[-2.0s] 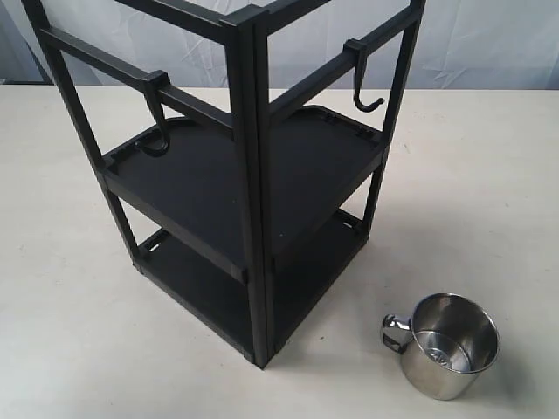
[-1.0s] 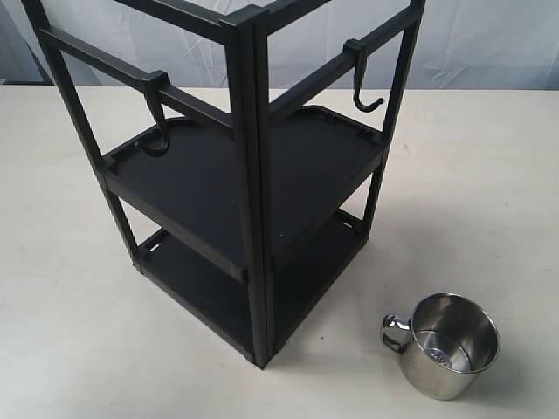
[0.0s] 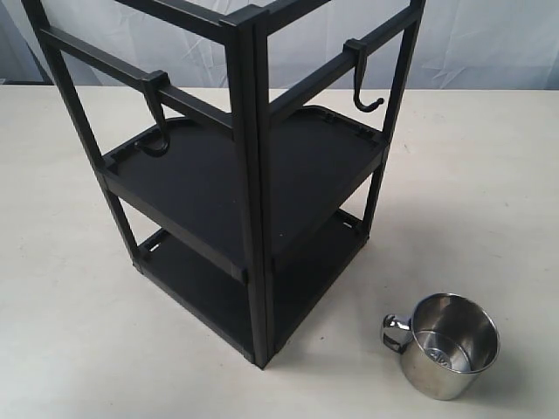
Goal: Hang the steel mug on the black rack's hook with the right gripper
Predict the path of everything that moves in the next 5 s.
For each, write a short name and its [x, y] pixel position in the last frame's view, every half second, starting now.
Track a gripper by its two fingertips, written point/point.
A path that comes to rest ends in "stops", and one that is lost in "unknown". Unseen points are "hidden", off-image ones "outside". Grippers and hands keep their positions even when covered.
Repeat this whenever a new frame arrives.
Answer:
steel mug: [447, 346] [447, 346] [447, 346] [447, 346] [445, 342] [444, 325] [464, 255] [499, 130] [474, 135] [461, 154] [431, 189]
robot's right gripper: outside outside [554, 222]/outside [488, 306]/[523, 300] [471, 320]/[510, 313] [471, 334]/[473, 334] [492, 240]/[495, 240] [542, 153]/[545, 153] [530, 106]/[533, 105] [478, 175]/[480, 174] [458, 207]/[461, 207]

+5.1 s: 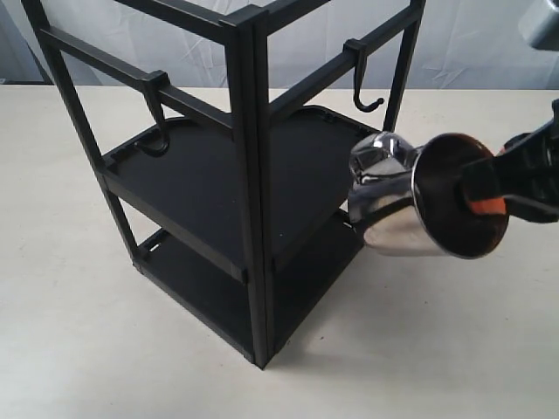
steel mug: [425, 196] [340, 194] [272, 218] [318, 202] [390, 175] [389, 174] [391, 150] [377, 159] [375, 148] stops
robot's right gripper: [462, 196]/[465, 195] [387, 186]/[388, 187] [297, 233]/[299, 234] [410, 276]/[412, 277] [414, 196]/[415, 197] [412, 194]/[413, 195] [420, 167]/[421, 169] [396, 191]/[397, 193] [388, 173]/[403, 197] [394, 175]/[411, 199] [430, 157]/[448, 182]

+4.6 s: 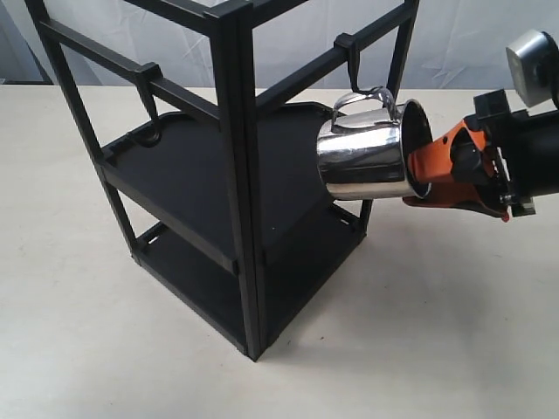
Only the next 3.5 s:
robot's right gripper: [400, 168]/[416, 192] [435, 167]/[456, 190] [501, 159]/[501, 159] [529, 158]/[530, 158] outside outside stops

